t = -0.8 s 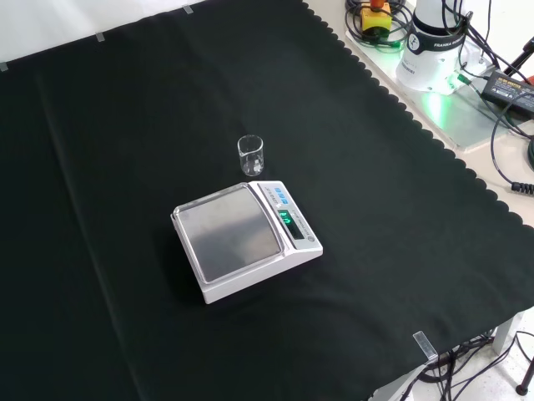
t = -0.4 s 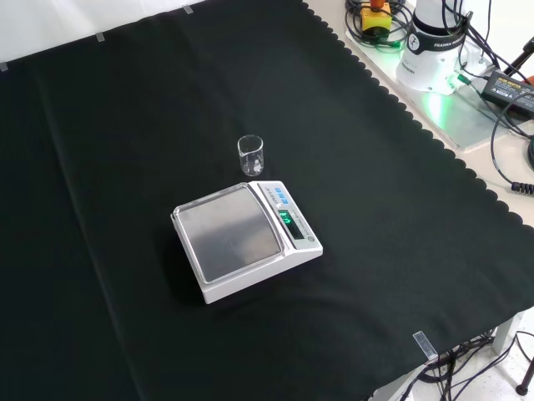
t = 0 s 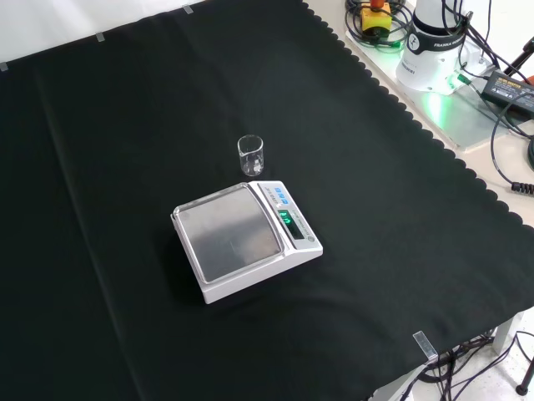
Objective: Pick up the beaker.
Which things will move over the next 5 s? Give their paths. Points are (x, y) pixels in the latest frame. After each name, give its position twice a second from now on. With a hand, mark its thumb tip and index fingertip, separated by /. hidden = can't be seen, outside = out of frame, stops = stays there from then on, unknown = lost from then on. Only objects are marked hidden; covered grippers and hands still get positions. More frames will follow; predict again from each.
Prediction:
white five-fingered robot hand: outside outside outside (279, 31)/(217, 0) (275, 87)/(211, 62) (268, 103)/(208, 75) (264, 116)/(207, 88) (268, 129)/(210, 106) (270, 143)/(212, 125) (267, 151)/(209, 136) (265, 153)/(209, 140)

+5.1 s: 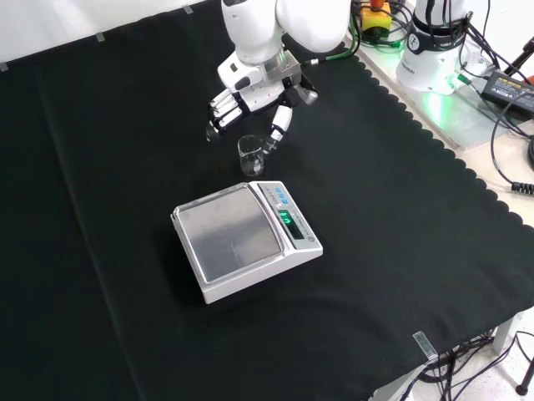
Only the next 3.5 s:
clear glass beaker: (251, 155) (251, 155) (251, 155) (250, 155) (251, 157) (246, 141) (240, 113) (238, 91)
white five-fingered robot hand: (264, 154)/(209, 140) (262, 161)/(209, 150) (260, 165)/(210, 155) (260, 165)/(225, 154) (264, 169)/(231, 157) (262, 153)/(226, 142) (259, 126)/(218, 114) (257, 105)/(214, 90)

